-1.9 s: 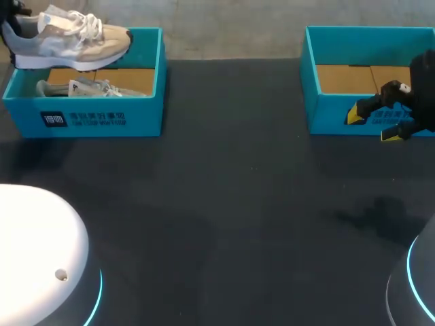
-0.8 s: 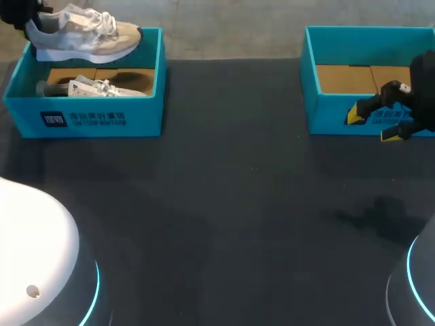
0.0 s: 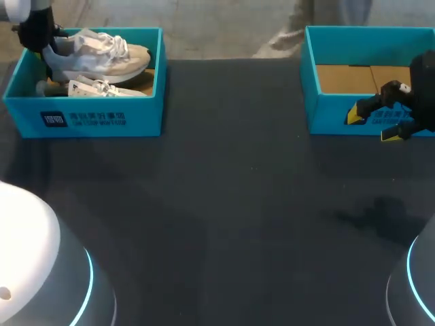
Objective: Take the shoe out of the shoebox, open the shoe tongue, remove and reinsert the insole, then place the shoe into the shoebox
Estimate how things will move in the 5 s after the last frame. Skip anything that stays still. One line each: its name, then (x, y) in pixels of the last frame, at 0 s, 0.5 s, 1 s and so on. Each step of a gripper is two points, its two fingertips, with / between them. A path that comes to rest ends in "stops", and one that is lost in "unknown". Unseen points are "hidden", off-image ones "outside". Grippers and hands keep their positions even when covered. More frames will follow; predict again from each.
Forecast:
beige and white sneaker: (97, 58) (103, 68) (103, 71) stops
robot's left gripper: (49, 58)/(43, 58) (58, 68)/(52, 68) (60, 72)/(54, 71) (68, 69)/(48, 66) (73, 53)/(44, 51) (64, 38)/(33, 37) (62, 38)/(30, 36) (56, 48)/(24, 46) (48, 67)/(16, 65) (50, 77)/(17, 75) (53, 86)/(22, 84)

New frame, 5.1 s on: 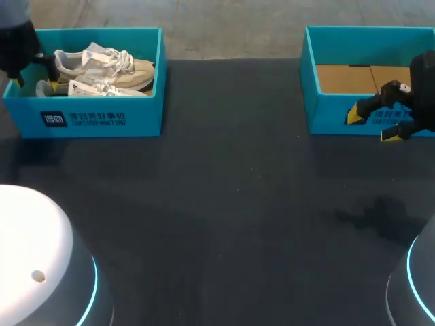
white sneaker with black logo: (92, 96) (92, 96) (92, 96) (92, 96) (90, 83) (84, 72) (80, 61) (76, 52) (75, 51) (81, 56) (99, 69)
robot's left gripper: (53, 87)/(23, 85) (54, 94)/(34, 93) (52, 99)/(36, 97) (46, 99)/(38, 98) (42, 92)/(39, 92) (33, 76)/(30, 75) (27, 60)/(24, 59) (21, 51)/(18, 50) (20, 51)/(17, 50) (26, 55)/(23, 54) (40, 68)/(36, 67)

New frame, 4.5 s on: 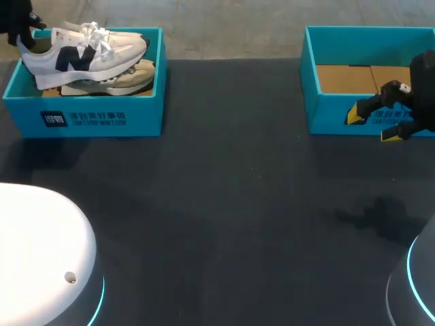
white sneaker with black logo: (81, 56) (99, 69) (120, 94) (140, 116) (172, 139) (196, 158) (210, 173) (214, 182) (218, 192) (221, 198) (221, 198)
robot's left gripper: (26, 55)/(23, 54) (40, 68)/(36, 67) (58, 89)/(54, 88) (74, 113)/(70, 112) (105, 135)/(100, 134) (131, 152)/(126, 151) (144, 170)/(139, 169) (156, 188)/(152, 186) (159, 192)/(156, 191) (169, 196)/(154, 190) (181, 187)/(145, 179)

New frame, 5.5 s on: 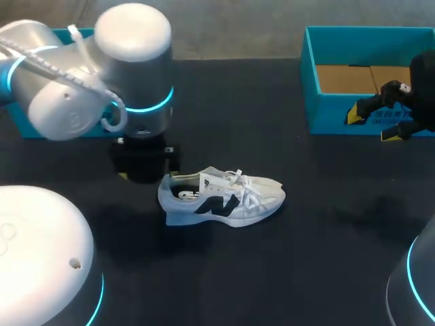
robot's left gripper: (167, 173)/(128, 175) (159, 171)/(120, 174) (158, 175)/(119, 182) (149, 160)/(114, 178) (135, 153)/(107, 178) (121, 159)/(100, 189) (110, 165)/(97, 198) (109, 177)/(101, 210) (110, 185)/(105, 217) stops

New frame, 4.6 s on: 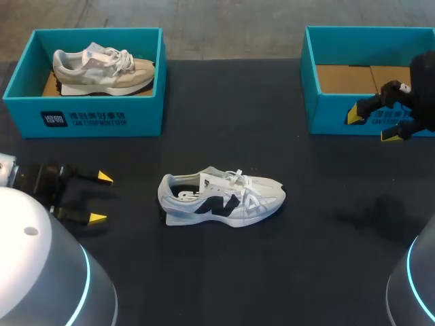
robot's left gripper: (111, 184)/(106, 216) (111, 184)/(106, 216) (124, 185)/(122, 216) (150, 185)/(148, 216) (165, 183)/(163, 213) (177, 187)/(174, 216) (180, 190)/(178, 215) stops
robot's right gripper: (350, 121)/(380, 136) (350, 121)/(380, 136) (350, 121)/(380, 136) (350, 121)/(380, 136) (350, 121)/(380, 136) (350, 121)/(380, 136) (350, 121)/(380, 136) (350, 121)/(380, 136) (350, 121)/(380, 136) (327, 128)/(360, 142) (282, 139)/(319, 150)

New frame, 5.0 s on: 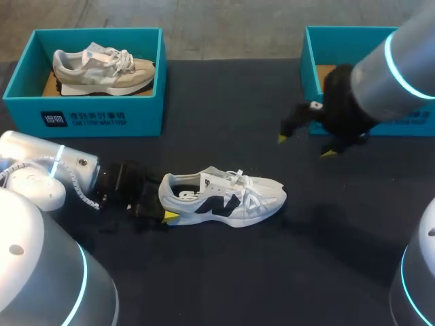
robot's right gripper: (282, 139)/(319, 150) (252, 152)/(291, 162) (223, 168)/(262, 176) (207, 178)/(246, 181) (195, 182)/(233, 181) (195, 184)/(231, 181) (193, 192)/(229, 187) (201, 196)/(235, 187) (208, 195)/(240, 185) (210, 188)/(242, 178) (219, 178)/(238, 174)

